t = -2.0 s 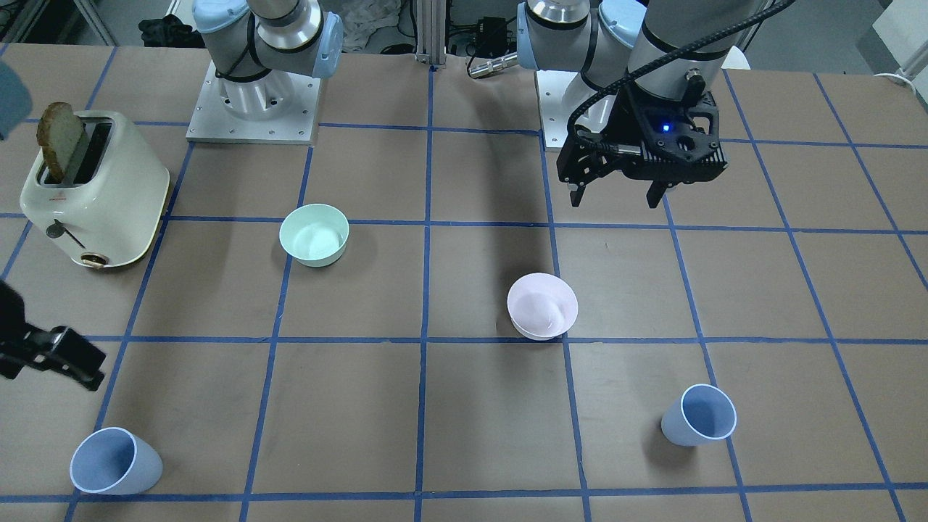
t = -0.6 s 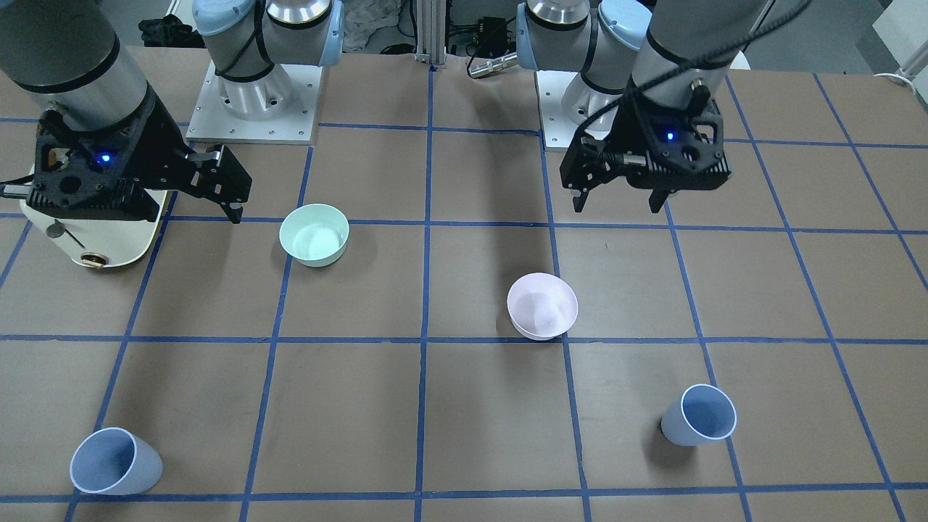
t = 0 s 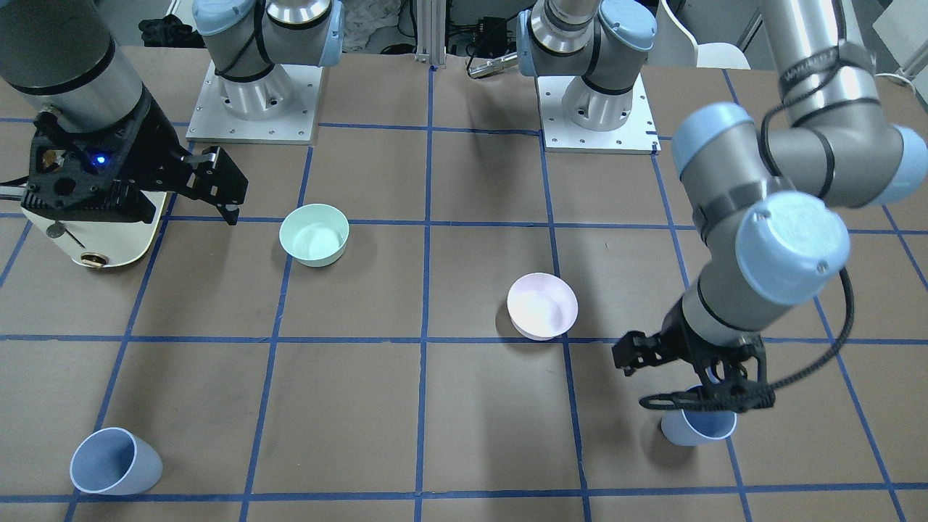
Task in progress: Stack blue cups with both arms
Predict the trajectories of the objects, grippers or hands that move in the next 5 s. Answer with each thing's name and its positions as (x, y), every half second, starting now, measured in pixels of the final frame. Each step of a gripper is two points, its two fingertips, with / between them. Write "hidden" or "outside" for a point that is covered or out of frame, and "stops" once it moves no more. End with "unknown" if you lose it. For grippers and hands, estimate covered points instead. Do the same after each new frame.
blue cup: (699, 416) (689, 418) (680, 420) (616, 401) (529, 374) (443, 347) (425, 343) (418, 342) stops
robot's left gripper: (691, 362)/(628, 365) (715, 411)/(662, 417) (676, 416)/(664, 417) (580, 397)/(578, 397) (440, 352)/(438, 351) (408, 333)/(406, 333) (433, 317)/(392, 313) (510, 233)/(445, 227) (601, 190)/(535, 182) (636, 183)/(569, 178) (645, 183)/(577, 180)
robot's right gripper: (233, 219)/(156, 217) (232, 219)/(155, 217) (234, 218)/(157, 217) (228, 220)/(151, 219) (201, 222)/(124, 219) (195, 222)/(117, 219) (195, 222)/(117, 219) (193, 226)/(116, 222) (139, 305)/(59, 297) (50, 436)/outside (47, 483)/outside

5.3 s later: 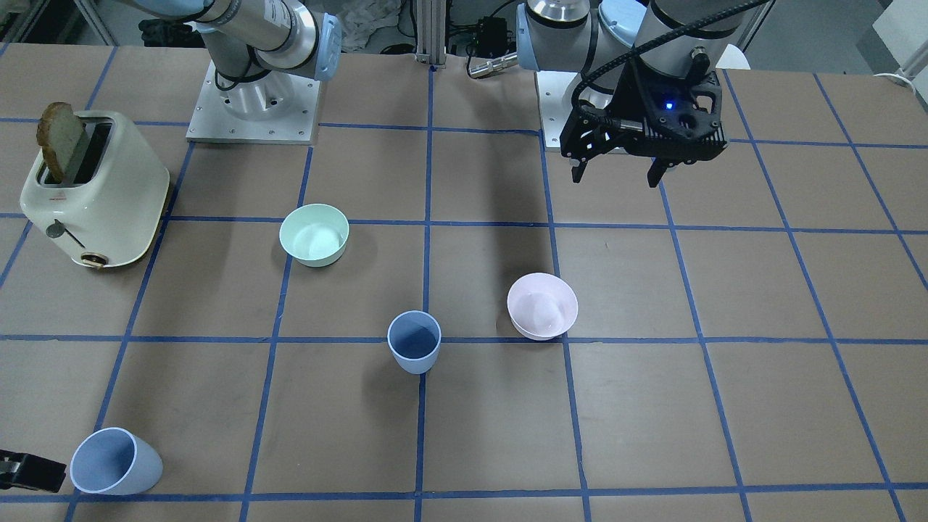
blue cup: (116, 461) (116, 461) (118, 459) (120, 457) (195, 419) (282, 376) (370, 332) (412, 316) (416, 316) (415, 321) (416, 331)
robot's right gripper: (66, 478)/outside (91, 468)/(25, 460) (101, 468)/(41, 461) (103, 457)/(77, 454) (88, 448)/(84, 447) (213, 380)/(209, 380) (338, 324)/(334, 324) (388, 304)/(384, 304) (389, 305)/(386, 305) (389, 312)/(386, 311) (395, 317)/(383, 316)

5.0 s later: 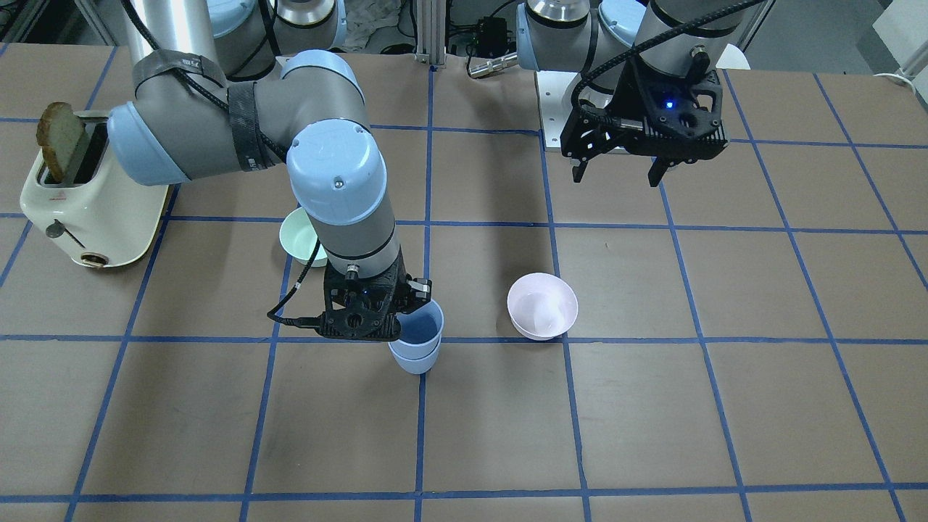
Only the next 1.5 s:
robot's right gripper: (395, 317)/(383, 316) (375, 332)/(324, 328) (229, 285)/(154, 282) (195, 223)/(109, 225)

